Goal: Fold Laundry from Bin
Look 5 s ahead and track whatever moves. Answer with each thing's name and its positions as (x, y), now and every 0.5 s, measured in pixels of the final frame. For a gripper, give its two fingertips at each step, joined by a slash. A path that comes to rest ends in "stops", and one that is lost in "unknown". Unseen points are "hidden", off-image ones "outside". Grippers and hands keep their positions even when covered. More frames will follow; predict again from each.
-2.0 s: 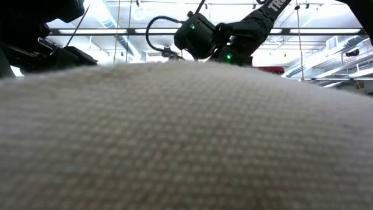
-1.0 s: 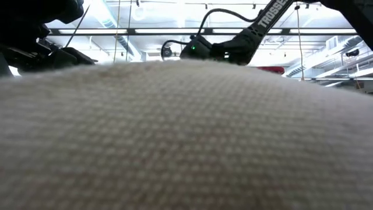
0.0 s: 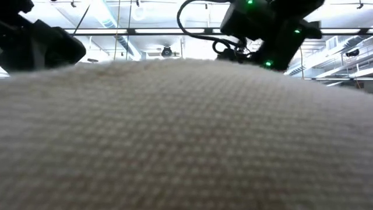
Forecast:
cream canvas tote bag: (178, 140) (178, 140) (178, 147) (178, 147) (178, 147) (178, 147) (178, 148) (178, 149) (177, 150) (176, 151) (150, 152)
black garment: hidden hidden hidden hidden hidden hidden hidden (170, 133) (173, 131) (178, 128) (181, 126)
robot's left gripper: (32, 88)/outside (160, 92)/(155, 84) (181, 122)/(180, 120) (180, 150)/(179, 152) (169, 157)/(168, 159) (170, 155)/(169, 158) (172, 154)/(171, 157) (172, 154)/(171, 156) (172, 154)/(171, 157) (172, 154)/(171, 156) (161, 150)/(159, 153)
robot's right gripper: (229, 131)/(232, 125) (244, 138)/(245, 131) (246, 124)/(249, 116) (230, 128)/(229, 124) (240, 126)/(238, 124) (231, 127)/(229, 125) (227, 132)/(227, 128) (221, 139)/(222, 136) (224, 130)/(224, 130) (245, 125)/(245, 125) (262, 110)/(263, 110)

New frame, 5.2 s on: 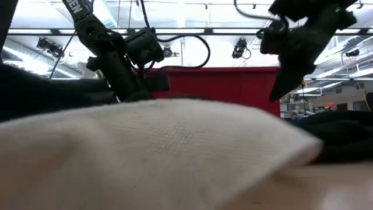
cream canvas tote bag: (133, 153) (108, 157) (99, 142) (92, 132) (90, 130) (92, 131) (105, 135) (116, 148) (119, 154) (119, 154) (121, 156)
black garment: (184, 124) (186, 121) (225, 130) (247, 135) (245, 135) (245, 136) (277, 133) (288, 135) stops
robot's left gripper: (154, 149)/(154, 154) (151, 134)/(149, 137) (152, 125)/(146, 125) (158, 113)/(154, 112) (142, 118)/(133, 116) (138, 111)/(121, 105) (141, 105)/(123, 99) (165, 84)/(143, 70) (193, 139)/(164, 129) (208, 139)/(194, 94) (252, 132)/(253, 106)
robot's right gripper: (273, 96)/(271, 101) (364, 118)/(355, 125) outside/(371, 140) (306, 115)/(312, 108) (283, 119)/(288, 116) (262, 150)/(264, 149) (343, 109)/(346, 100) (280, 101)/(282, 98) (307, 96)/(311, 93) (305, 83)/(309, 83) (299, 87)/(304, 87)

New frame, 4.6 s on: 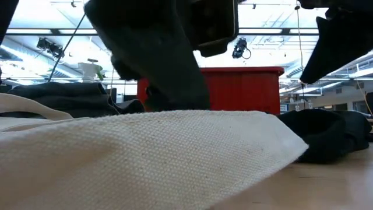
cream canvas tote bag: (119, 154) (122, 157) (66, 133) (41, 133) stops
black garment: (288, 136) (288, 136) (288, 136) (288, 136) (288, 136) (288, 136) (288, 136) (288, 139) (282, 146) (271, 154) (266, 157)
robot's left gripper: (210, 146)/(197, 105) (253, 150)/(254, 135) (125, 36)/(124, 36) outside outside (97, 55)/(54, 52) (187, 102)/(186, 115) (176, 142)/(177, 146) (144, 122)/(109, 95) (182, 90)/(140, 72) (217, 152)/(207, 161)
robot's right gripper: (303, 82)/(308, 83) (299, 87)/(304, 87) (300, 86)/(303, 86) (294, 84)/(298, 85) (311, 105)/(312, 105) (245, 94)/(249, 97) (274, 123)/(279, 120) (290, 140)/(294, 139) outside (365, 80)/(367, 78) (320, 111)/(328, 104)

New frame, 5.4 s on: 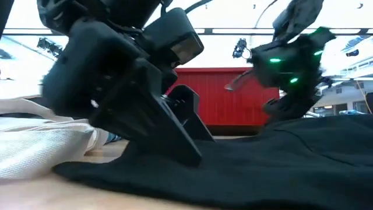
black garment: (248, 167) (245, 164) (219, 166) (219, 166) (224, 166) (254, 164) (261, 164) (260, 164) (257, 165) (248, 165) (246, 165)
robot's left gripper: (207, 170)/(179, 187) (204, 173)/(174, 189) (159, 154)/(95, 154) (182, 93)/(165, 90) (196, 108)/(201, 108) (178, 128)/(187, 130) (174, 128)/(184, 132) (189, 109)/(195, 112) (178, 121)/(178, 130) (170, 121)/(167, 134) (176, 107)/(174, 118)
robot's right gripper: (291, 124)/(298, 118) (200, 109)/(204, 112) (248, 102)/(252, 103) (310, 112)/(309, 115) (346, 164)/(346, 161) outside outside outside outside outside outside

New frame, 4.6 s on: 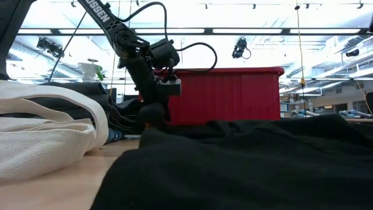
robot's left gripper: (170, 121)/(167, 133) (177, 103)/(174, 113) (163, 114)/(161, 122) (165, 118)/(163, 124) (163, 122)/(163, 122) (171, 110)/(172, 111) (162, 124)/(163, 129) (166, 127)/(166, 127) (193, 84)/(193, 84) (200, 71)/(200, 72) (207, 67)/(206, 67)
robot's right gripper: outside outside outside outside outside outside outside outside (321, 99)/(318, 100) (254, 90)/(261, 86) (234, 65)/(241, 65)

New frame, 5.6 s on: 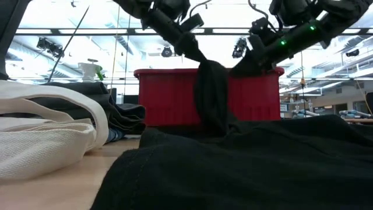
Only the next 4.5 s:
black garment: (245, 160) (245, 161) (245, 158) (243, 158) (239, 161) (235, 163) stops
robot's left gripper: (210, 64)/(210, 64) (204, 78)/(204, 78) (217, 51)/(217, 51) (216, 50)/(216, 50) (215, 56)/(215, 56) (212, 67)/(212, 67) (206, 84)/(206, 84) (206, 85)/(206, 85) (213, 75)/(213, 75) (214, 74)/(214, 74)
robot's right gripper: (229, 74)/(233, 77) (227, 114)/(232, 116) (221, 67)/(225, 74) (208, 86)/(214, 91) (216, 97)/(223, 100) (226, 64)/(234, 64) (218, 74)/(224, 75) (218, 79)/(224, 80) (210, 79)/(222, 76) (206, 78)/(216, 76)

